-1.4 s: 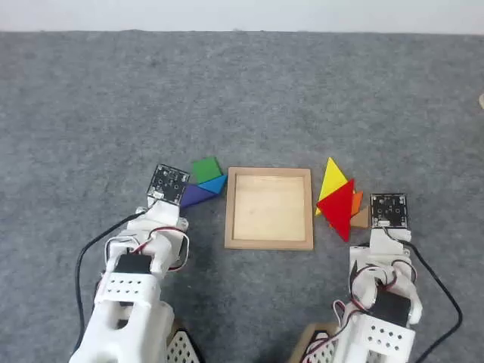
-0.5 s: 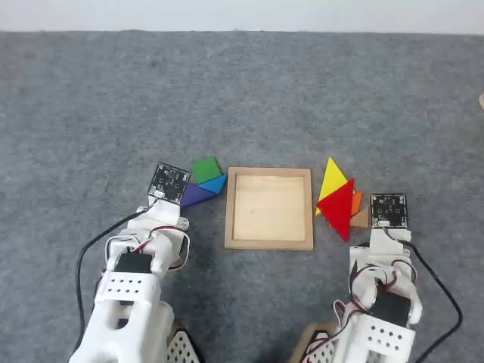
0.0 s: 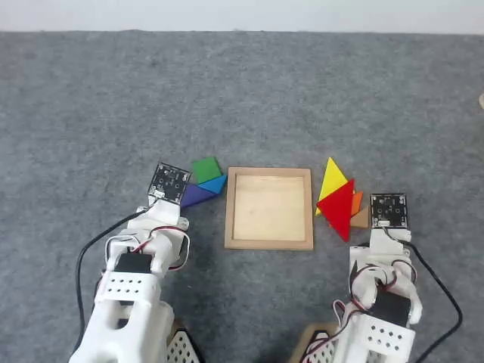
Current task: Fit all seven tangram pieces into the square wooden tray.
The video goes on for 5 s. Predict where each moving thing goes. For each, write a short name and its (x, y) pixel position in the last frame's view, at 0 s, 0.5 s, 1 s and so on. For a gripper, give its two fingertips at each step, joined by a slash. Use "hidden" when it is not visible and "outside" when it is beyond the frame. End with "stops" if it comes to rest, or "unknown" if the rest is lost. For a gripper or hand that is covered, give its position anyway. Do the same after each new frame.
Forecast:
right gripper: (377, 237)/(383, 237) (370, 237)/(376, 237) (364, 237)/(370, 236) (356, 230)/(362, 229) (341, 199)/(350, 197) (332, 181)/(344, 179) (330, 183)/(346, 181) (324, 198)/(348, 193) (322, 203)/(349, 198) stops

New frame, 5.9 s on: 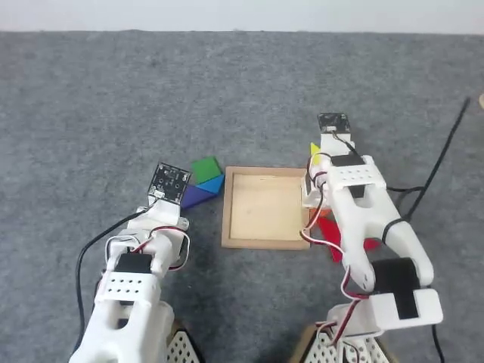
large red triangle: (345, 238) (345, 238) (345, 238) (345, 238) (350, 249) (374, 257) hidden hidden hidden (405, 213) (405, 213)
right gripper: (327, 200)/(349, 198) (327, 220)/(344, 209) (329, 227)/(346, 213) (331, 231)/(348, 217) (342, 228)/(360, 217) (395, 215)/(416, 211) (389, 234)/(409, 226) (370, 260)/(387, 246) (368, 270)/(387, 259) (394, 242)/(413, 234) (410, 220)/(429, 211)

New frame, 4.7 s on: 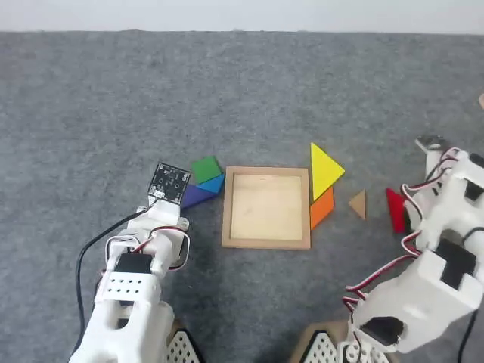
large red triangle: (405, 213) (405, 213) (405, 213) (404, 213) (403, 211) (401, 210) (400, 210) (398, 208) (394, 205) (390, 202) (389, 201)
right gripper: (408, 226)/(427, 220) (411, 216)/(430, 204) (406, 219)/(427, 202) (401, 222)/(423, 201) (392, 226)/(418, 204) (388, 226)/(412, 204) (391, 227)/(414, 205) (398, 224)/(419, 204) (406, 219)/(427, 201) (415, 214)/(435, 198) (409, 207)/(429, 193)

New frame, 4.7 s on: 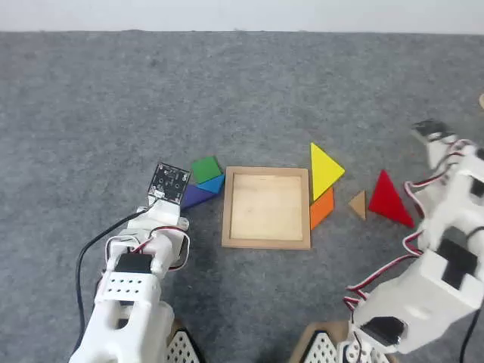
small brown triangle: (359, 204) (359, 204) (359, 204) (359, 204) (359, 204) (354, 207) (342, 213) stops
right gripper: (418, 213)/(439, 197) (403, 204)/(423, 191) (386, 196)/(406, 185) (371, 197)/(395, 182) (371, 207)/(397, 190) (368, 214)/(394, 194) (360, 220)/(388, 198) (360, 216)/(389, 195) (363, 216)/(391, 194) (356, 202)/(383, 180) (350, 189)/(375, 166)

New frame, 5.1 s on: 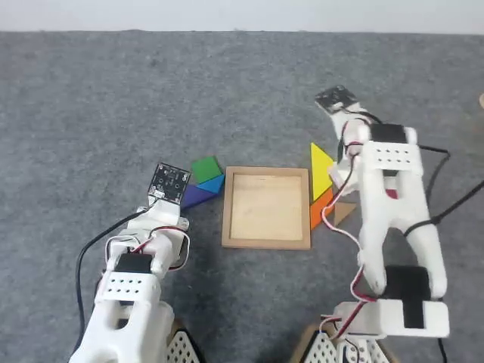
right gripper: (349, 186)/(374, 163) (364, 199)/(392, 177) (370, 209)/(400, 189) (368, 210)/(401, 195) (365, 209)/(399, 198) (366, 207)/(399, 200) (366, 200)/(397, 197) (366, 197)/(396, 196) (366, 196)/(396, 196) (370, 192)/(396, 193) (374, 187)/(396, 188)

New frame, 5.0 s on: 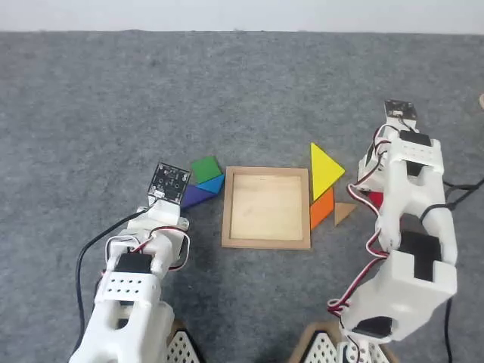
large red triangle: (386, 195) (385, 194) (384, 192) (383, 192) (367, 184) (319, 183) (277, 186) (281, 187) (287, 188) (278, 186) (270, 189)
right gripper: (374, 187)/(396, 188) (374, 187)/(396, 189) (376, 191)/(394, 194) (377, 190)/(395, 193) (363, 179)/(379, 180) (314, 177)/(330, 174) (271, 180)/(288, 179) (275, 180)/(291, 184) (280, 181)/(296, 189) (260, 185)/(290, 191) (244, 193)/(285, 194)

